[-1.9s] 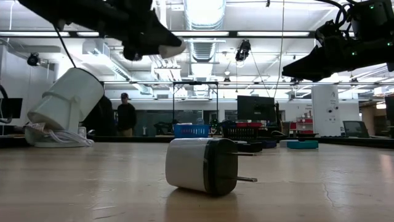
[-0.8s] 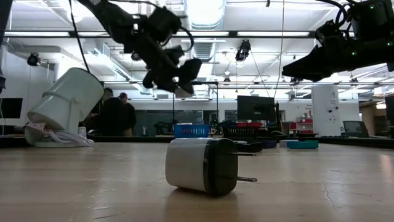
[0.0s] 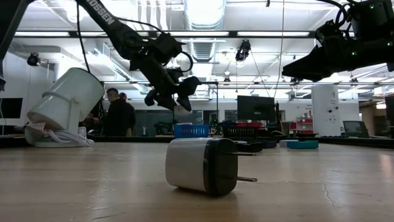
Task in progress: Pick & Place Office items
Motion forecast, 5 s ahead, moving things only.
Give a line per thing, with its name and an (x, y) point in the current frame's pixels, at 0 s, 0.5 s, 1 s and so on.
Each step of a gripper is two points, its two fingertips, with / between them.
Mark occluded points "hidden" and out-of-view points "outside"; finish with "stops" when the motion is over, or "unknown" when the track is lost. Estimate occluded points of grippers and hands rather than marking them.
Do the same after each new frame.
white charger: (182, 109) (184, 114) (187, 125) stops
robot's left gripper: (181, 112)/(190, 110) (180, 113)/(190, 111) (180, 119)/(190, 118) (182, 116)/(192, 114) (187, 89)/(196, 85) (198, 61)/(203, 55) (199, 49)/(193, 40) (173, 24)/(148, 9) (193, 66)/(170, 60) (218, 96)/(186, 88) (209, 106)/(162, 101)

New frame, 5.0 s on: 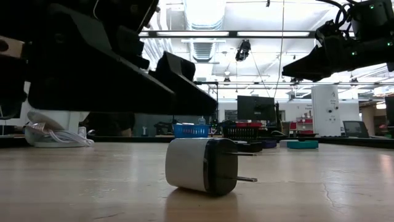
white and black wall charger: (203, 166) (203, 166) (203, 166) (203, 166) (205, 166) (205, 165) (209, 148) (223, 92) (212, 45) (189, 40) (181, 66)
robot's left gripper: (209, 106)/(162, 101) (222, 142)/(180, 150) (221, 155)/(179, 166) (218, 157)/(181, 168) (214, 158)/(191, 165) (215, 158)/(191, 165) (219, 146)/(196, 151) (233, 93)/(219, 88) (218, 45)/(221, 36) (188, 38)/(193, 34) (179, 70)/(186, 68)

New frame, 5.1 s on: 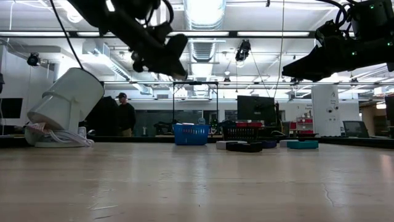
white and black wall charger: (179, 72) (179, 96) (190, 109) (191, 110) (187, 115) (183, 118) (184, 119) (185, 119) (193, 123) stops
robot's left gripper: (178, 75)/(184, 74) (178, 100)/(185, 98) (189, 111)/(195, 110) (190, 112)/(196, 111) (187, 116)/(193, 115) (183, 120)/(189, 119) (182, 120)/(191, 119) (182, 120)/(191, 119) (184, 104)/(193, 102) (194, 66)/(201, 61) (204, 5)/outside

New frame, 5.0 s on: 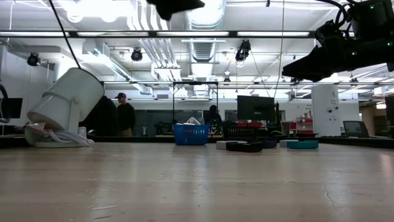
robot's left gripper: (204, 5)/outside outside outside outside outside (62, 19)/(29, 15) stops
robot's right gripper: (282, 71)/(282, 75) (282, 70)/(282, 75) (282, 70)/(282, 75) (282, 70)/(282, 75) (282, 70)/(282, 75) (282, 70)/(282, 75) (282, 70)/(282, 75) (282, 69)/(281, 74) (282, 68)/(282, 75) (288, 85)/(286, 90) (293, 98)/(292, 102)

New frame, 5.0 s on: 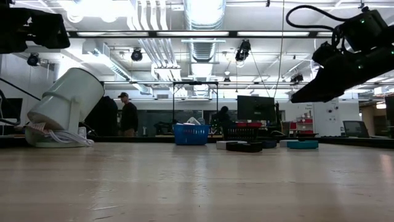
teal correction tape dispenser: (303, 145) (303, 145) (303, 145) (303, 145) (303, 145) (303, 145) (303, 145) (303, 145) (303, 145) (302, 145) (293, 135)
robot's right gripper: (293, 98)/(292, 102) (292, 106)/(296, 114) (292, 99)/(289, 100) (304, 110)/(296, 106) (312, 128)/(295, 124) (314, 143)/(296, 138) (316, 148)/(297, 144) (315, 148)/(297, 144) (312, 147)/(299, 144) (307, 146)/(300, 144) (307, 146)/(299, 144)

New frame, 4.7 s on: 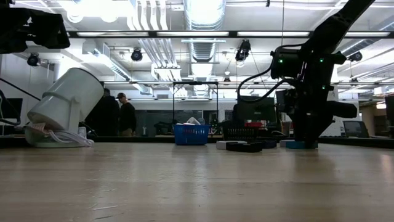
teal correction tape dispenser: (302, 145) (287, 128) (273, 111) (257, 98) (240, 98) (240, 110) (240, 121) (242, 129) (246, 134) stops
robot's right gripper: (307, 146)/(300, 144) (307, 146)/(299, 144) (294, 127)/(288, 126) (257, 94)/(254, 93) (242, 104)/(241, 103) (241, 126)/(239, 125) (236, 126)/(235, 125) (242, 130)/(241, 129) (243, 140)/(242, 139) stops

